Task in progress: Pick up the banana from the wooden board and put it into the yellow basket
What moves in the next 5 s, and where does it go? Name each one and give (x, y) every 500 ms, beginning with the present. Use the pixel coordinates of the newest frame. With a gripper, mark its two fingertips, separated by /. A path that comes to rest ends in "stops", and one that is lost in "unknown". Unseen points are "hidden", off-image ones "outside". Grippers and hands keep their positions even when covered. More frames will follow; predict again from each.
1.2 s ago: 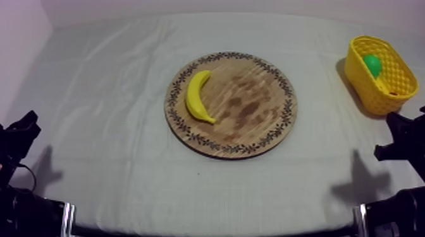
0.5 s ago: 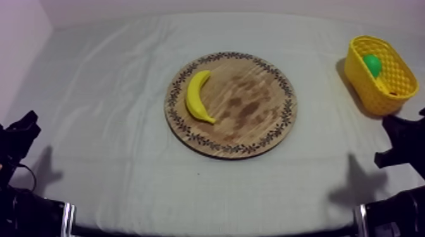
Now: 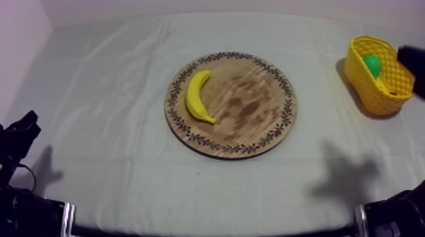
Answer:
yellow banana: (197, 98) (197, 98) (197, 98) (197, 98) (197, 98) (197, 98) (197, 98) (197, 98) (200, 97) (227, 74) (301, 57)
robot's right gripper: (406, 65)/(409, 63) outside outside (224, 50)/(232, 48) (196, 73)/(240, 51) (189, 89)/(230, 67) (186, 97)/(224, 77) (183, 98)/(218, 78) (194, 94)/(208, 85) (211, 77)/(225, 68) (307, 31)/(321, 25)

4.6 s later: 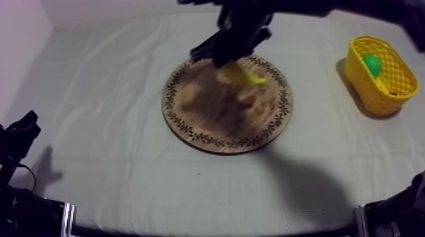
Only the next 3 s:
yellow banana: (234, 68) (318, 54) (387, 48) (391, 74) (383, 79) (379, 81) (379, 81)
robot's right gripper: (224, 66)/(239, 57) (326, 30)/(340, 24) (385, 51)/(398, 49) (384, 69)/(398, 67) (394, 69)/(401, 68) (402, 84)/(402, 84) (397, 116)/(397, 116)

